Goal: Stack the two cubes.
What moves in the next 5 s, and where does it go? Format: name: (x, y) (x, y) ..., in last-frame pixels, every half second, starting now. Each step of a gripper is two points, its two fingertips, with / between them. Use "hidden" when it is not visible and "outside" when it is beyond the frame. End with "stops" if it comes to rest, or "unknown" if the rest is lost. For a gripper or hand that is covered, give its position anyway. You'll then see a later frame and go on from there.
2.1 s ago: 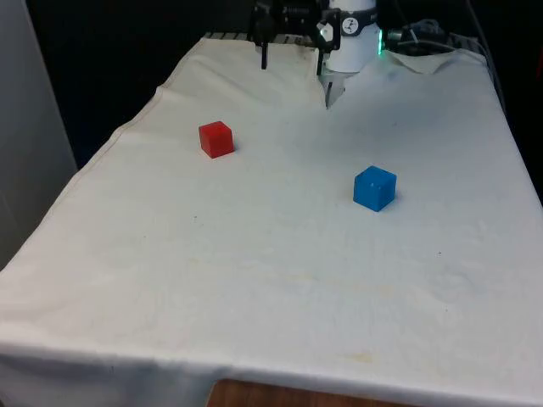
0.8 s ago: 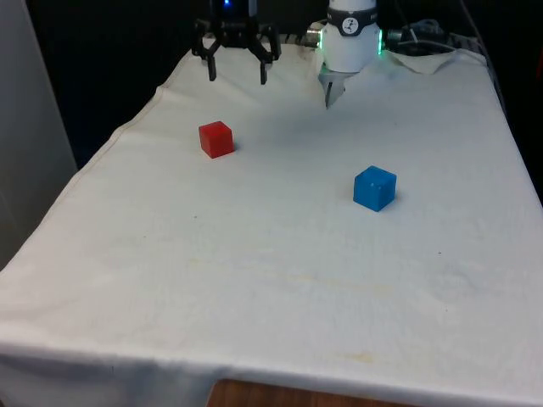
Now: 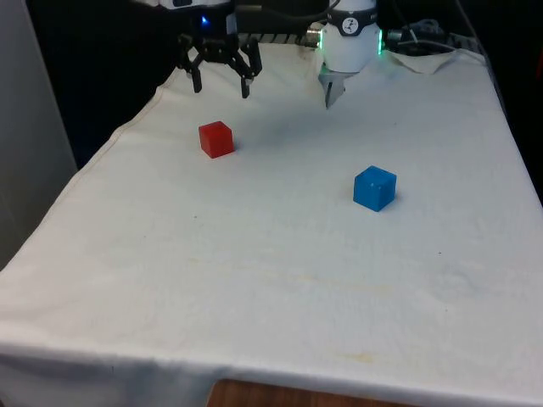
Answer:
black two-finger gripper: (198, 92)/(245, 98) (198, 93)/(243, 100) (199, 94)/(242, 103) (201, 94)/(240, 105) (203, 93)/(238, 106) (205, 92)/(236, 107) (207, 91)/(234, 108) (209, 91)/(232, 110) (212, 99)/(234, 120) (216, 115)/(239, 135) (211, 119)/(234, 141)

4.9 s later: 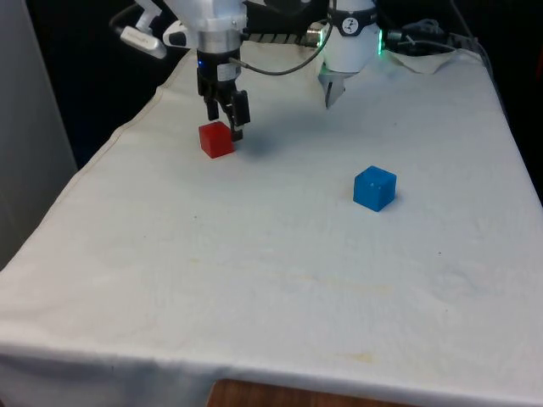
red cube: (216, 139) (216, 139) (215, 139) (213, 136) (212, 126) (213, 120) (219, 117) (233, 104) (247, 92) (267, 87) (292, 90)
black two-finger gripper: (213, 119)/(237, 140) (203, 122)/(226, 143) (204, 127)/(222, 146) (205, 129)/(219, 145) (203, 119)/(218, 135) (203, 114)/(221, 129) (208, 111)/(228, 126) (220, 99)/(242, 113) (232, 87)/(257, 101) (251, 83)/(278, 98) (275, 87)/(305, 100)

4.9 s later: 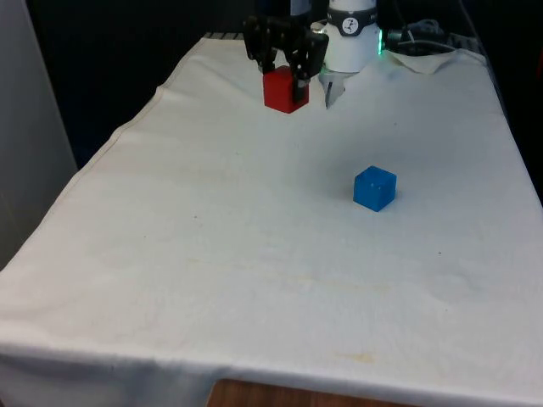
red cube: (286, 89) (315, 95) (347, 98) (381, 96) (394, 98) (400, 111) (411, 131) (404, 154) (390, 161) (384, 165) (384, 165)
black two-finger gripper: (269, 86)/(299, 99) (297, 91)/(329, 104) (328, 93)/(364, 105) (363, 95)/(399, 105) (375, 98)/(411, 107) (381, 111)/(418, 120) (392, 132)/(429, 140) (385, 155)/(421, 163) (372, 162)/(407, 171) (358, 161)/(407, 175) (355, 145)/(412, 160)

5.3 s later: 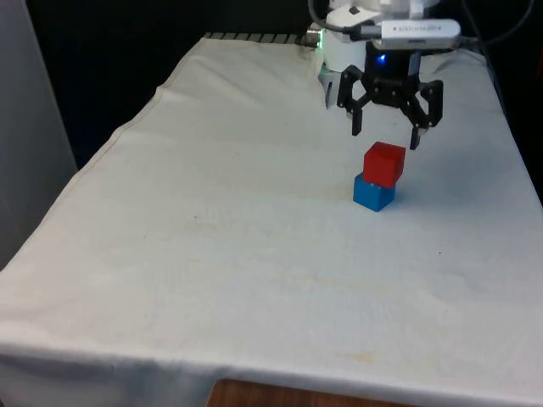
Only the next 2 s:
black two-finger gripper: (356, 135)/(413, 149) (352, 107)/(413, 118) (346, 90)/(411, 98) (335, 79)/(399, 84) (320, 68)/(382, 72)

